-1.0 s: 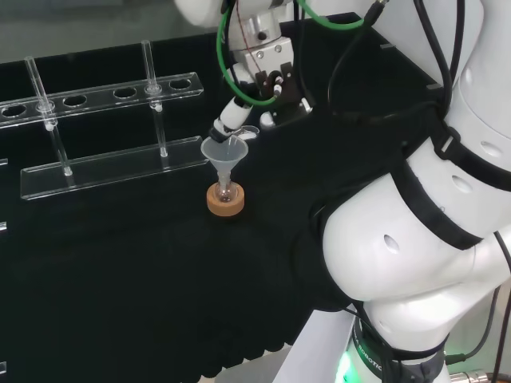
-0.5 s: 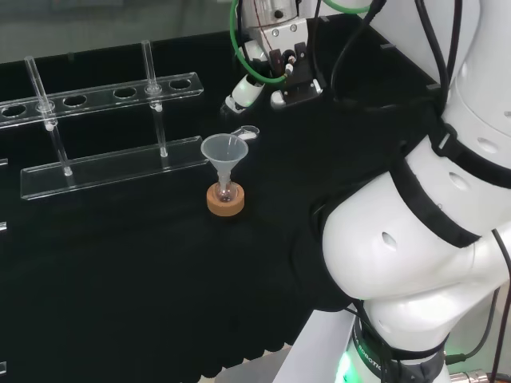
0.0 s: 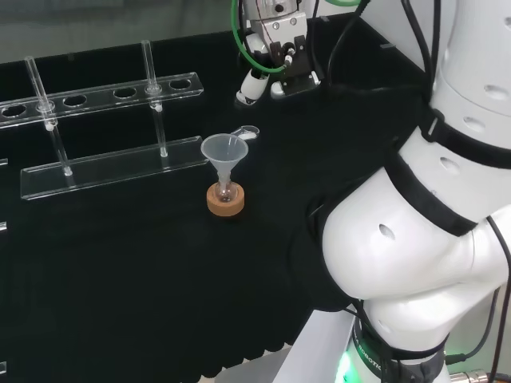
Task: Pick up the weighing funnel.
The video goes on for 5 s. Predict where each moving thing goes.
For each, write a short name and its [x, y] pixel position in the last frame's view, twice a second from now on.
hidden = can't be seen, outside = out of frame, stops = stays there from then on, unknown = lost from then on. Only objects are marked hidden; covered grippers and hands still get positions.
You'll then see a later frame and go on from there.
robot's hand: [249, 84] [248, 91] [243, 101] [246, 110] [249, 117] [244, 126] [245, 130] [245, 129] [245, 131] [248, 132] [249, 133]

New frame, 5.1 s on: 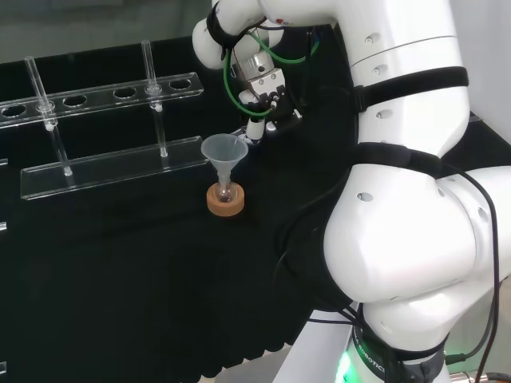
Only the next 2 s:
clear glass weighing funnel: [242, 134] [242, 134] [243, 133] [246, 125] [251, 115]
robot's hand: [249, 133] [250, 135] [255, 135] [259, 126] [265, 117]

